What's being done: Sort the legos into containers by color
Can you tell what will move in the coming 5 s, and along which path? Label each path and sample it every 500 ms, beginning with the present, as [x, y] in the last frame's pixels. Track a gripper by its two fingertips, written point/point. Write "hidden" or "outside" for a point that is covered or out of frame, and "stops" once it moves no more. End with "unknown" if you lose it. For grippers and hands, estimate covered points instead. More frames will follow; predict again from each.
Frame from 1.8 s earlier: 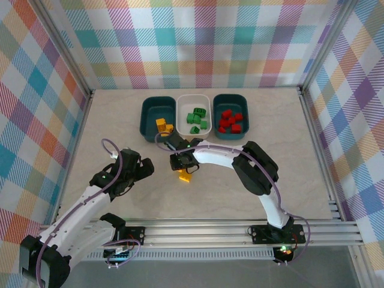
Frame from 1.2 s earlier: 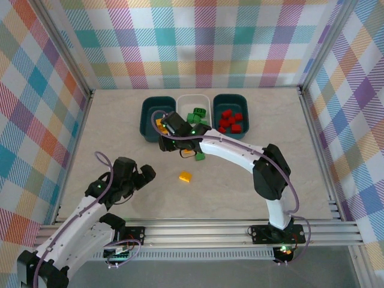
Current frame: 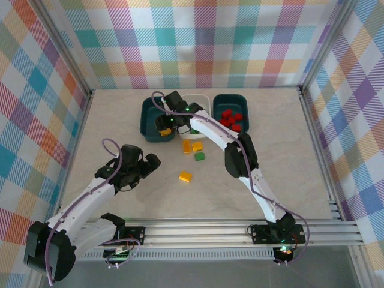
sloped yellow lego: [185, 176] [185, 176] [186, 177] [186, 178] hidden hidden [166, 110] stops
robot's left gripper: [140, 176]/[156, 163] [134, 166]/[147, 151] [141, 166]/[152, 149] [140, 163]/[151, 148] [132, 173]/[143, 156] [134, 173]/[146, 157] [139, 166]/[151, 150] [150, 171]/[162, 158] [149, 169]/[161, 155] [144, 171]/[156, 156] [142, 174]/[153, 158]
robot's right gripper: [159, 125]/[170, 122] [177, 144]/[189, 138] [177, 183]/[187, 172] [182, 175]/[186, 171] [164, 128]/[169, 125] [159, 117]/[168, 113] [172, 116]/[184, 112] [190, 145]/[203, 142] [195, 146]/[202, 145] [186, 129]/[193, 128] [160, 117]/[170, 115]

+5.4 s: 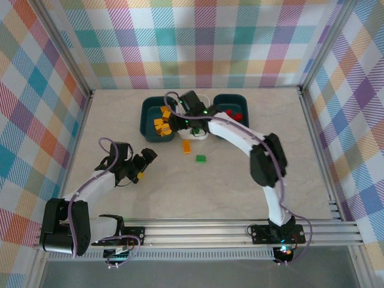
green lego: [201, 158] hidden hidden hidden hidden [204, 121] stops
long yellow lego: [187, 146] [187, 146] [187, 146] [187, 146] [187, 146] [187, 146] [187, 146] hidden hidden hidden [167, 117]
robot's left gripper: [144, 172]/[155, 157] [160, 170]/[172, 158] [161, 170]/[173, 157] [161, 168]/[173, 155] [159, 168]/[171, 155] [159, 170]/[173, 159] [170, 158]/[186, 152] [177, 154]/[190, 153] [181, 151]/[187, 151] [184, 153]/[190, 153] [161, 123]/[167, 122]
robot's right gripper: [172, 124]/[185, 120] [195, 160]/[208, 151] [191, 163]/[202, 154] [193, 166]/[202, 159] [196, 155]/[201, 152] [198, 109]/[205, 108] [204, 118]/[216, 116] [223, 149]/[235, 149] [224, 145]/[237, 146] stops

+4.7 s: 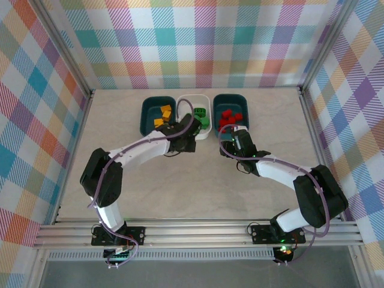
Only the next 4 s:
robot's left gripper: [182, 144]/[188, 144] [158, 120]/[163, 118] [148, 114]/[168, 109] [127, 134]/[149, 126] [119, 138]/[142, 136] [113, 150]/[133, 146] [121, 144]/[141, 142] stops
robot's right gripper: [224, 145]/[237, 145] [223, 145]/[236, 146] [222, 145]/[236, 146] [216, 143]/[235, 144] [220, 126]/[242, 123] [236, 135]/[258, 132] [249, 147]/[270, 145] [256, 133]/[276, 133] [254, 136]/[274, 136]

